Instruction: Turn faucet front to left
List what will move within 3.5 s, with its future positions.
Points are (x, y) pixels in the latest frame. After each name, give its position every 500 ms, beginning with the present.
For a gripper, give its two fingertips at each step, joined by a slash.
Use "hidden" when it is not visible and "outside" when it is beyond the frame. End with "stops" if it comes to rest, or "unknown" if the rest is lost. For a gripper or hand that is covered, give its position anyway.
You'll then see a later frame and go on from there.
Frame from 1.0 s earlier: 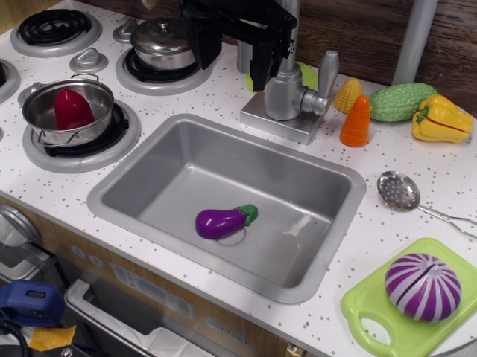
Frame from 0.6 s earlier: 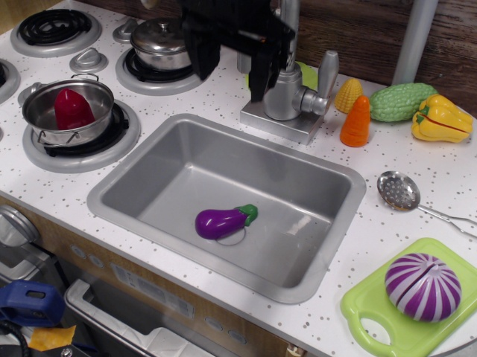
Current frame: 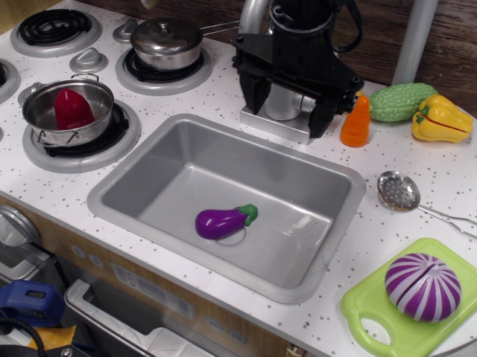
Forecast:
gray faucet spout: (267, 26) (264, 25) (261, 24) (257, 18) (255, 12) (256, 10) stops
black robot gripper: (254, 114)/(315, 138) (254, 100)/(308, 125) (253, 86)/(302, 112) (235, 69)/(277, 95) (220, 49)/(258, 76) (218, 43)/(255, 70) (217, 37)/(251, 64) (203, 48)/(243, 74)

